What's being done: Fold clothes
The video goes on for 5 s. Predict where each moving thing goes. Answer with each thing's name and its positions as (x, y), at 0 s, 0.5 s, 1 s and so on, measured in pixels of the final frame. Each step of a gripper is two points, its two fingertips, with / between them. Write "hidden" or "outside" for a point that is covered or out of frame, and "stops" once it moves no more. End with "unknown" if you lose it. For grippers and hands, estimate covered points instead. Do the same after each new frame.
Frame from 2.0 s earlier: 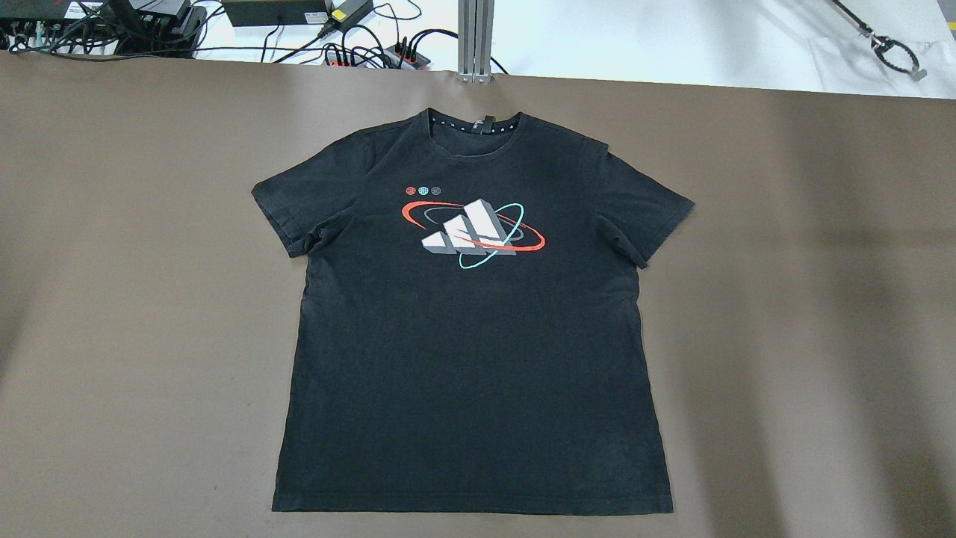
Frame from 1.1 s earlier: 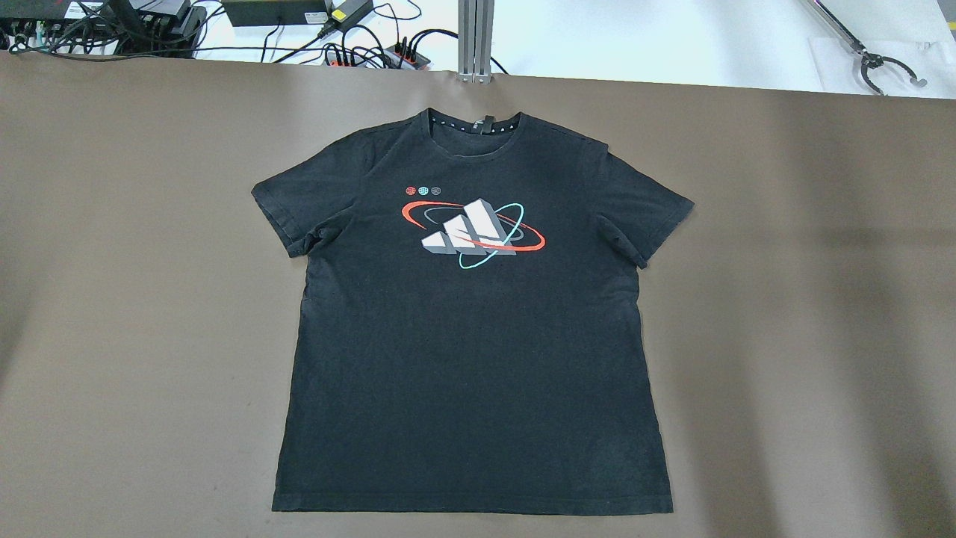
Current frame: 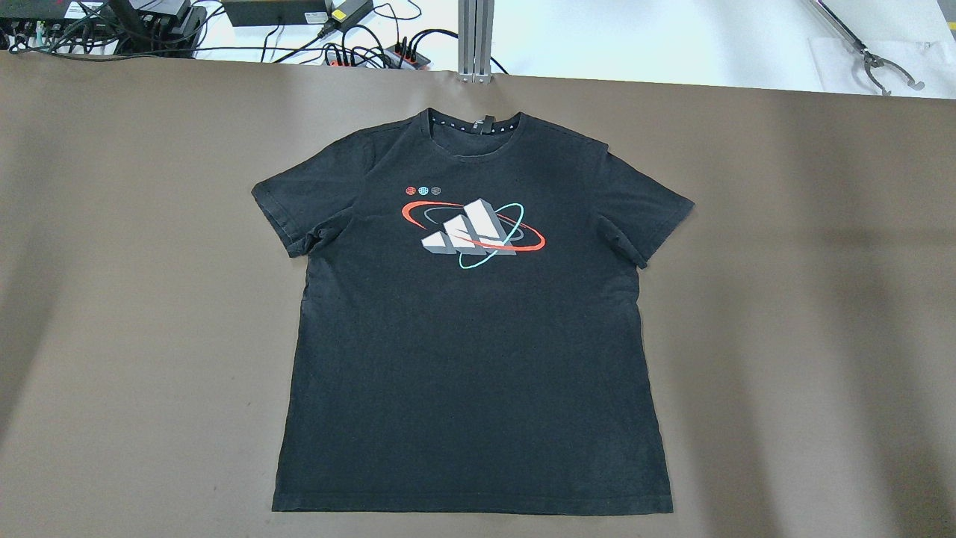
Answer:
robot's left gripper: outside outside (3, 67)/(57, 96) (160, 117)/(203, 136) (231, 168)/(270, 181) (246, 181)/(280, 192) (263, 187)/(269, 189) (287, 177)/(288, 177) (353, 155)/(354, 155) (424, 183)/(425, 183) (442, 195)/(448, 195)
robot's right gripper: outside outside (839, 190)/(896, 172) (740, 206)/(790, 193) (724, 211)/(773, 200) stops

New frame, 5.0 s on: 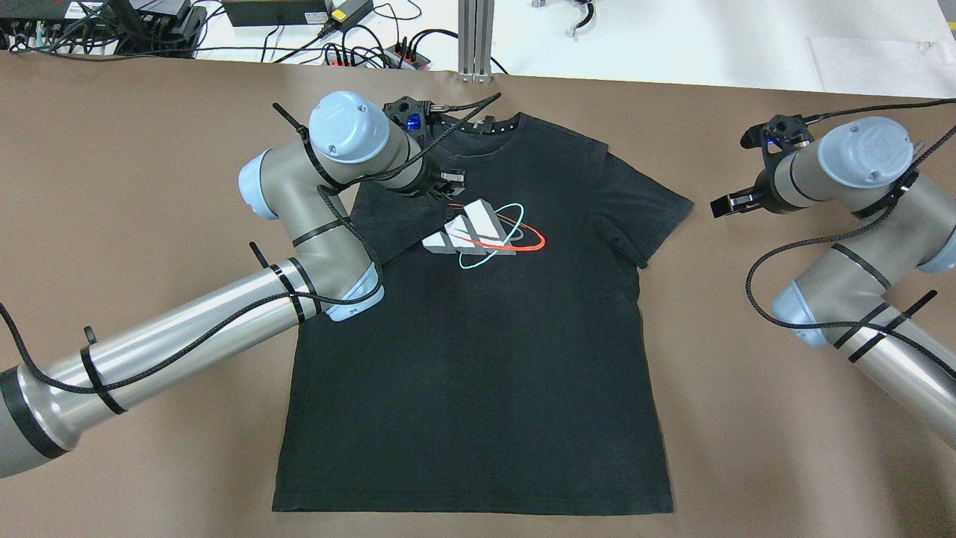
robot's left gripper: (442, 195)/(448, 195) (436, 190)/(477, 190) (432, 190)/(478, 190) (429, 192)/(476, 192) (430, 192)/(476, 192) (430, 192)/(476, 192) (430, 191)/(477, 191) (424, 178)/(471, 177) (392, 165)/(438, 167) (384, 160)/(429, 164) (385, 157)/(431, 161)
robot's right gripper: (721, 213)/(769, 201) (693, 203)/(740, 199) (677, 204)/(718, 206) (675, 205)/(712, 207) (673, 205)/(702, 206) (672, 207)/(696, 208) (676, 204)/(677, 204) (643, 173)/(644, 174) (577, 154)/(578, 154) (538, 181)/(540, 182) (510, 179)/(555, 191)

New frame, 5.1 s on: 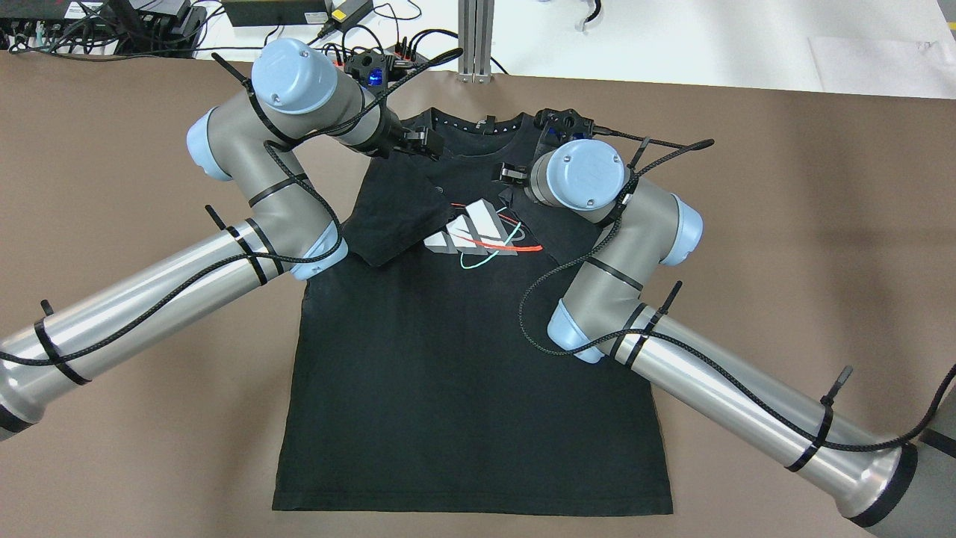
robot's left gripper: (389, 155)/(434, 158) (382, 167)/(429, 160) (348, 264)/(393, 246) (302, 386)/(346, 364) (270, 474)/(316, 453) (255, 507)/(302, 487) (258, 506)/(301, 488) (267, 509)/(298, 496) (273, 507)/(294, 498) (276, 503)/(289, 498) (280, 503)/(289, 499)
robot's right gripper: (510, 180)/(556, 191) (526, 214)/(571, 229) (540, 317)/(585, 340) (571, 409)/(614, 437) (629, 462)/(670, 488) (635, 465)/(677, 491) (635, 465)/(677, 491) (635, 465)/(677, 491) (636, 465)/(679, 491) stops

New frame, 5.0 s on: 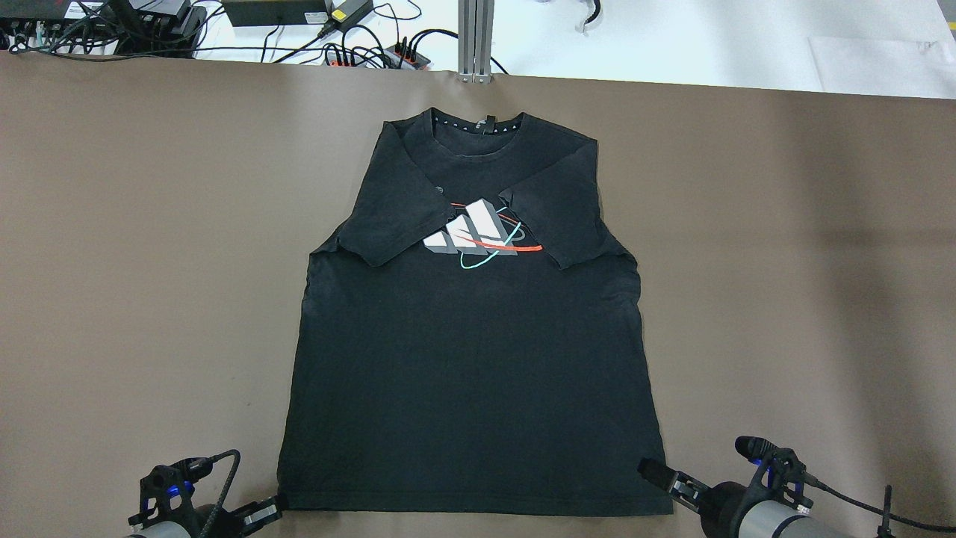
black printed T-shirt: (475, 326) (475, 326) (475, 326) (475, 326) (475, 330) (472, 351) (469, 377) (465, 418) (466, 407) (468, 375) (466, 362)
robot's left gripper: (280, 503)/(289, 499) (286, 499)/(287, 498) (286, 497)/(287, 497) (285, 496)/(287, 496) (285, 474)/(286, 473) (281, 385)/(283, 384) (241, 468)/(243, 468) outside (252, 372)/(254, 372) (268, 286)/(270, 286) (308, 225)/(309, 225)
robot's right gripper: (644, 467)/(685, 492) (656, 480)/(695, 502) (655, 495)/(679, 508) (664, 499)/(665, 500) (649, 480)/(650, 481) (667, 420)/(668, 420) outside outside (697, 439)/(698, 439) (699, 385)/(700, 385) (681, 341)/(682, 342)

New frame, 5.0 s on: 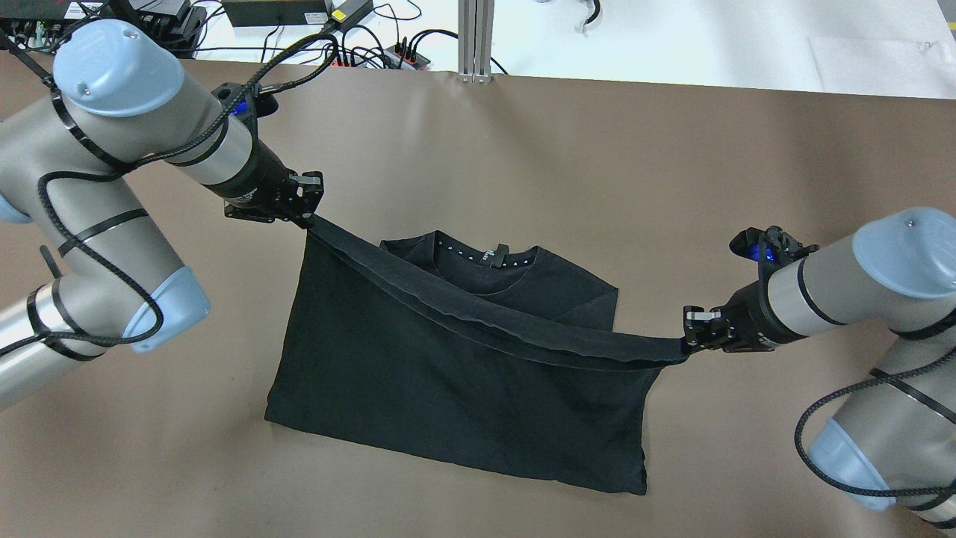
black printed T-shirt: (466, 362) (462, 357) (462, 358) (462, 359) (462, 359) (462, 359) (461, 358) (457, 351) (455, 323) (455, 285) (458, 265)
robot's left gripper: (308, 225)/(310, 224) (319, 215)/(321, 214) (312, 212)/(329, 210) (263, 259)/(310, 258) (234, 345)/(276, 351) (257, 393)/(298, 399) (277, 399)/(296, 401) (276, 384)/(279, 384) (284, 291)/(287, 291) (345, 177)/(347, 177) (374, 131)/(377, 131)
robot's right gripper: (681, 341)/(682, 341) (669, 327)/(674, 328) (650, 310)/(683, 318) (642, 303)/(694, 313) stops

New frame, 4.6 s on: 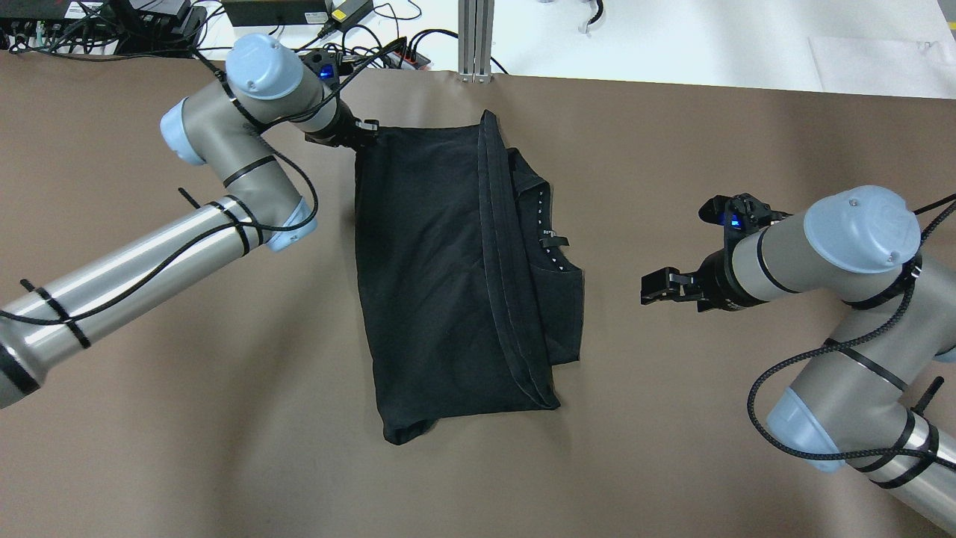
robot's left gripper: (358, 154)/(360, 154) (375, 126)/(378, 126) (331, 86)/(360, 89) (292, 97)/(336, 99) (296, 108)/(340, 109) (296, 119)/(340, 120) (295, 126)/(338, 127) (290, 130)/(333, 131) (291, 132)/(334, 133) stops
robot's right gripper: (644, 301)/(696, 308) (641, 303)/(693, 310) (609, 282)/(660, 291) (544, 269)/(594, 282) (491, 281)/(541, 293) (492, 305)/(526, 306) (504, 309)/(516, 309) (514, 309)/(515, 309) (563, 329)/(564, 329) (570, 334)/(581, 334) (505, 329)/(559, 326)

